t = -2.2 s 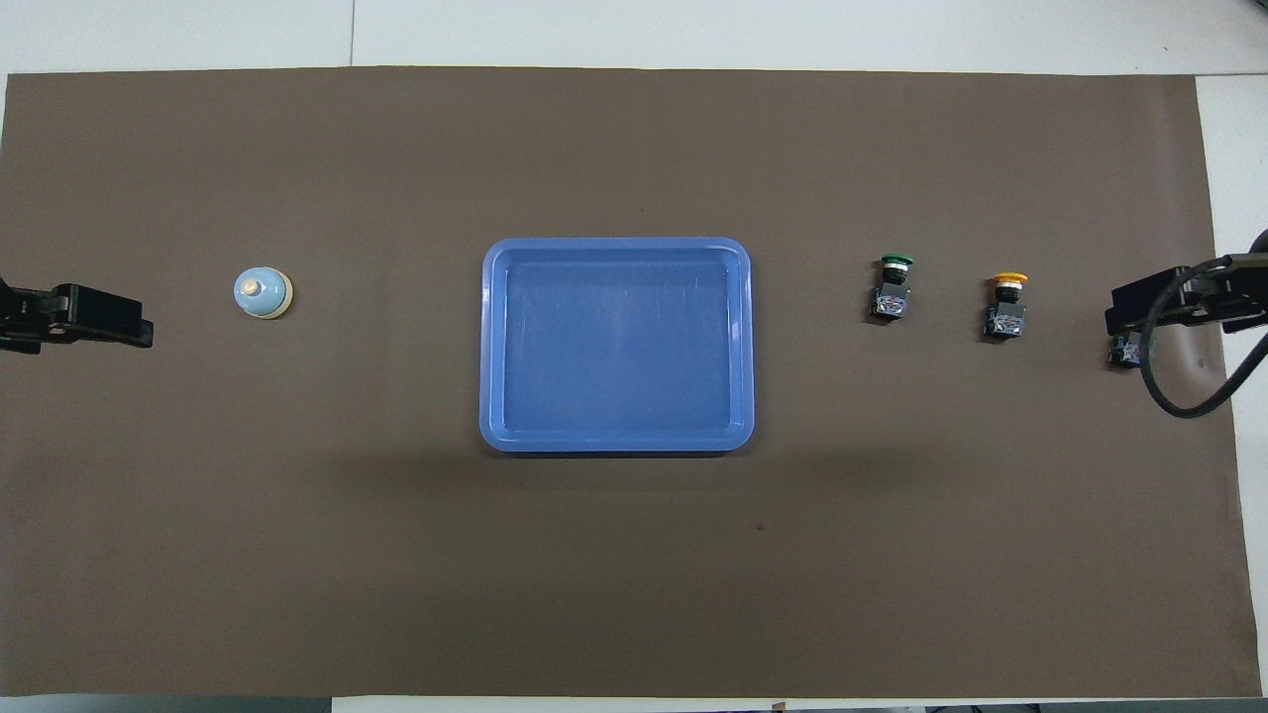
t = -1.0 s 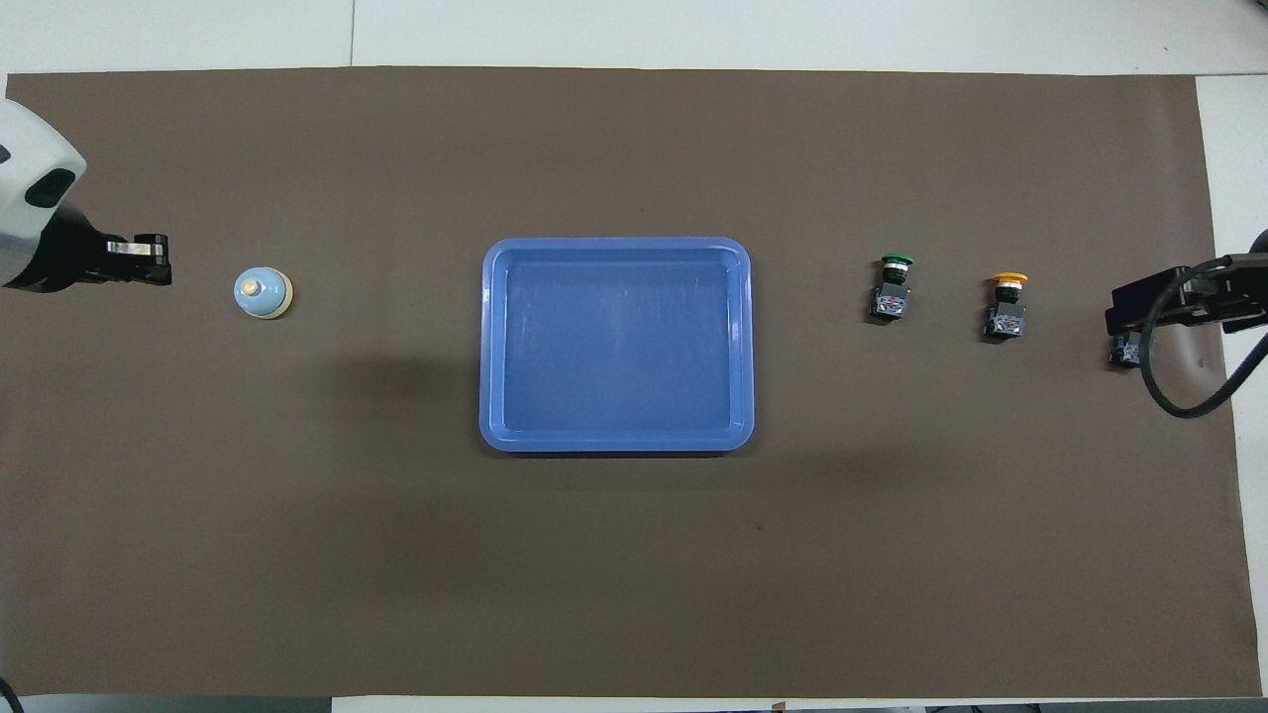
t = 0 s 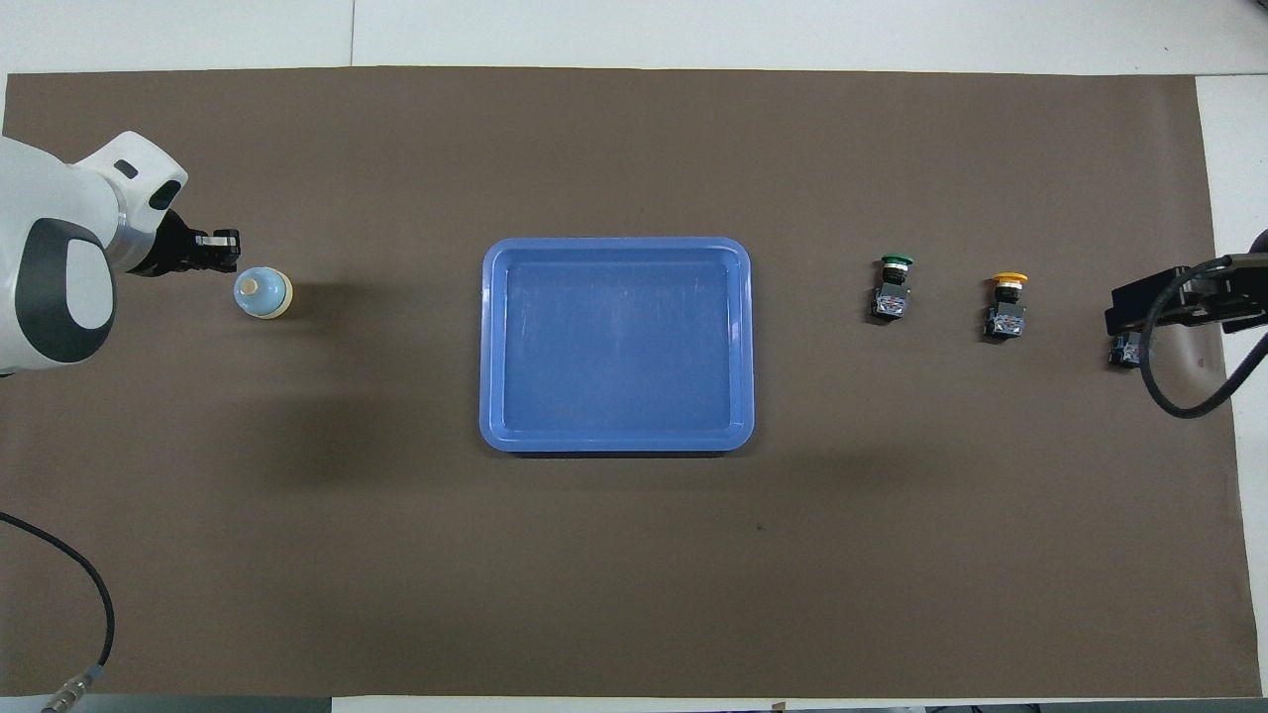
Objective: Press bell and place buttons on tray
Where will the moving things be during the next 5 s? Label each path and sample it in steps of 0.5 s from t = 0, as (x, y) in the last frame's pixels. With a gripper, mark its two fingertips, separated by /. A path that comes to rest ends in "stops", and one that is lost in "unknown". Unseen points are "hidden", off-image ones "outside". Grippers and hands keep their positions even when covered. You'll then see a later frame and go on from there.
robot's left gripper: (217, 264)/(216, 264) (234, 277)/(233, 277) (201, 271)/(172, 275) (107, 314)/outside (110, 352)/outside stops
robot's right gripper: (1227, 319)/(1117, 321) (1227, 319)/(1117, 321) (1227, 319)/(1117, 321) (1227, 319)/(1117, 321) (1225, 321)/(1115, 323) (1224, 321)/(1115, 324) (1216, 321)/(1108, 324) (1094, 310)/(999, 309) (983, 297)/(905, 291) (947, 293)/(878, 284) (929, 292)/(862, 281)

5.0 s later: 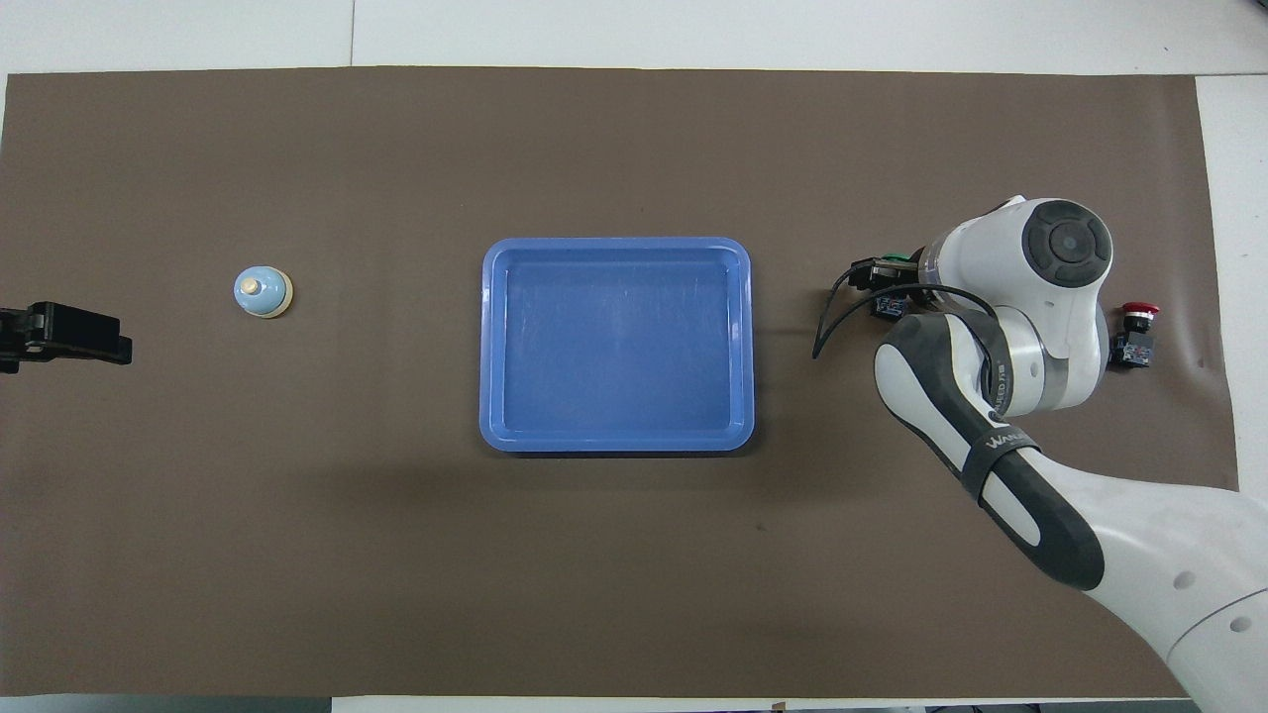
green push button: (892, 287) (892, 285) (839, 281) (725, 289) hidden hidden (689, 355) stops
robot's right gripper: (929, 292)/(862, 281) (905, 291)/(875, 286) (878, 270)/(844, 265) (731, 311)/(696, 306) (711, 342)/(679, 338) (707, 356)/(671, 352) (758, 337)/(687, 320) (960, 276)/(883, 252) (1077, 300)/(1004, 280) (1050, 318)/(983, 300) (1031, 326)/(983, 312)

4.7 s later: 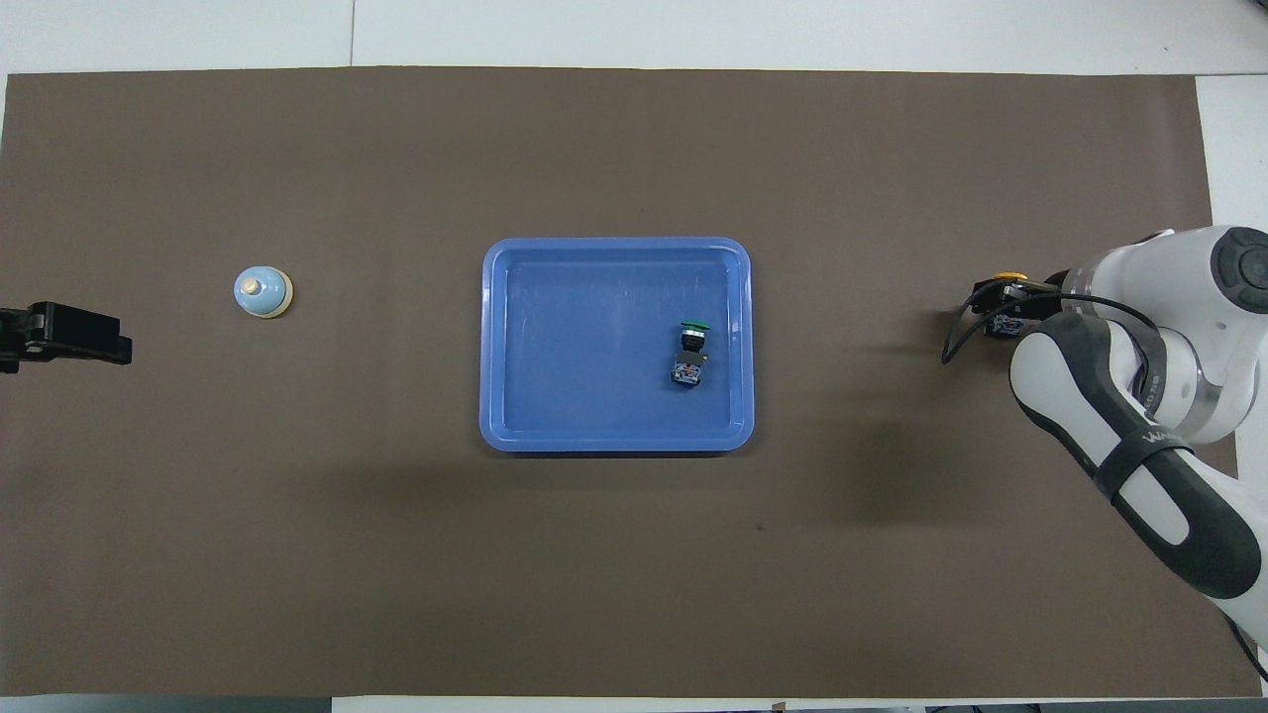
yellow push button: (1006, 305) (1011, 305) (982, 287) (812, 263) hidden hidden hidden (622, 353) stops
robot's right gripper: (1044, 323)/(978, 305) (1021, 322)/(991, 314) (992, 304)/(962, 298) (833, 281)/(798, 276) (668, 338)/(634, 332) (636, 356)/(606, 351) (649, 376)/(596, 366) (737, 319)/(663, 295) (997, 252)/(918, 228) (1151, 288)/(1072, 270) (1187, 330)/(1113, 308)

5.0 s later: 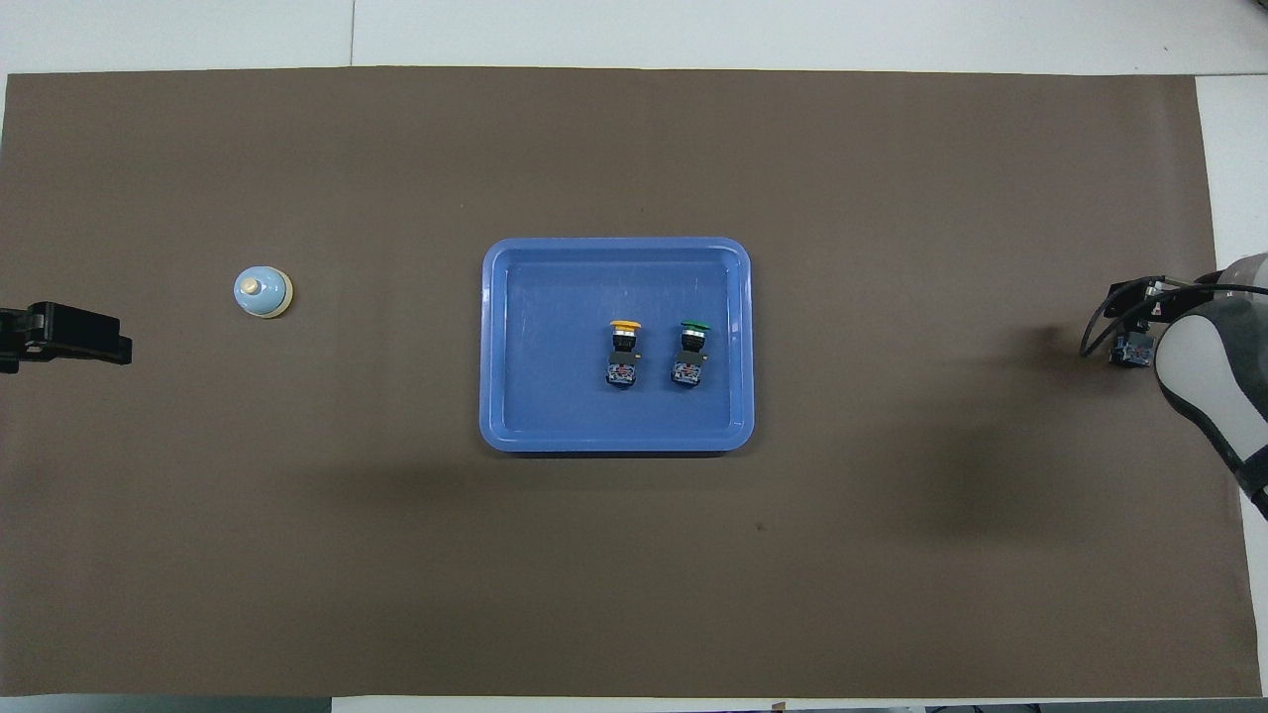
red push button: (1133, 335) (1133, 335) (1133, 335) (1076, 301) (941, 273) (806, 259) hidden hidden hidden hidden (555, 376)
robot's right gripper: (1187, 329)/(1113, 307) (1185, 344)/(1115, 320) (1148, 345)/(1108, 332) (1113, 321)/(1081, 314) (968, 280)/(933, 273) (747, 319)/(712, 310) (595, 354)/(562, 348) (572, 376)/(541, 372) (574, 382)/(543, 378) (625, 360)/(552, 345) (829, 264)/(745, 240)

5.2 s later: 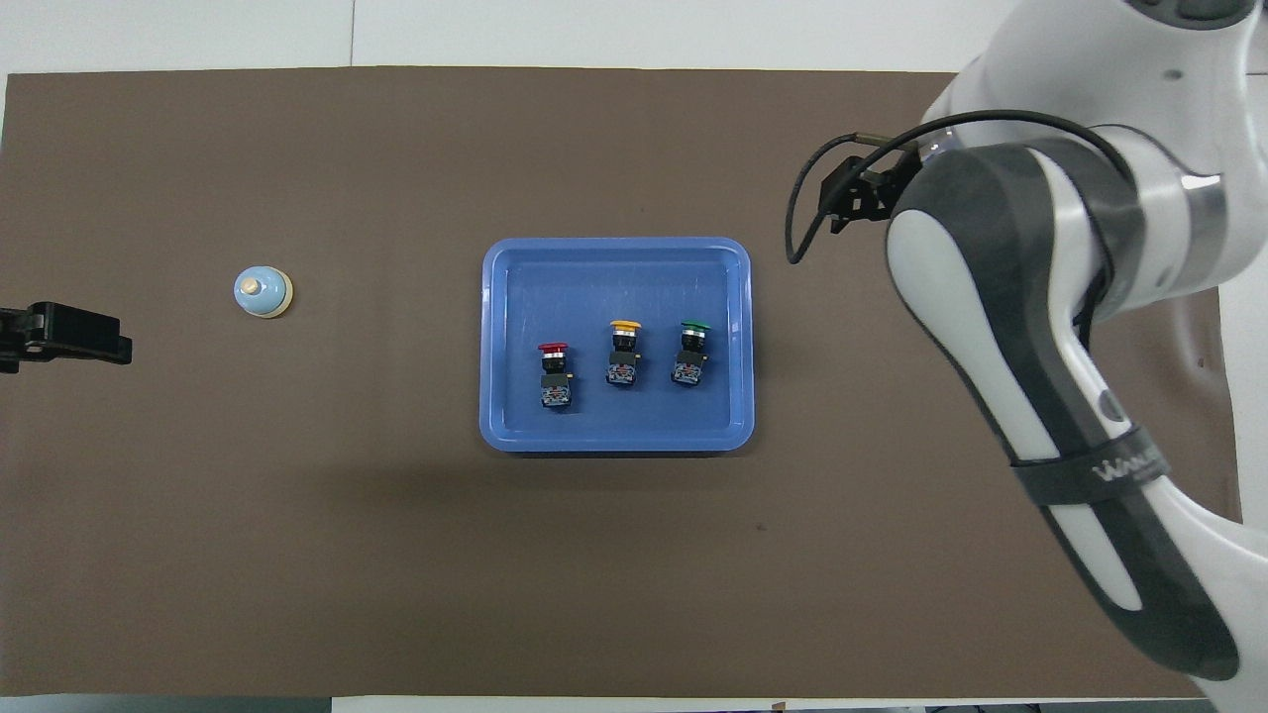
robot's left gripper: (111, 354)/outside (111, 354)/outside (111, 354)/outside (111, 354)/outside (111, 354)/outside (111, 354)/outside (112, 350)/(1, 362) (120, 302)/(82, 306) (182, 262)/(181, 262) (214, 274)/(213, 274) (225, 283)/(224, 284)
robot's right gripper: (933, 240)/(843, 223) (1123, 228)/(1024, 225) (1254, 283)/(1140, 278) (1238, 302)/(1126, 298) stops

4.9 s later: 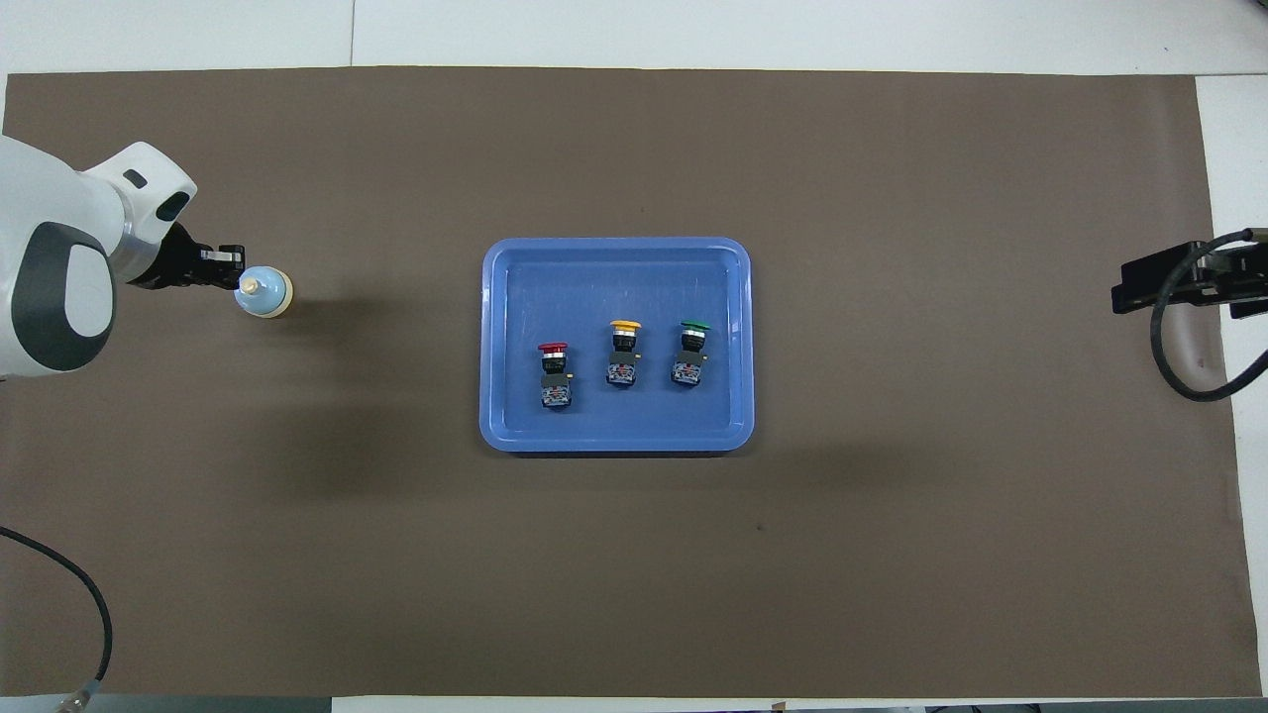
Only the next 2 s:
robot's left gripper: (221, 282)/(220, 282) (235, 287)/(235, 288) (214, 284)/(208, 284) (139, 297)/(56, 304) (134, 332)/(24, 341)

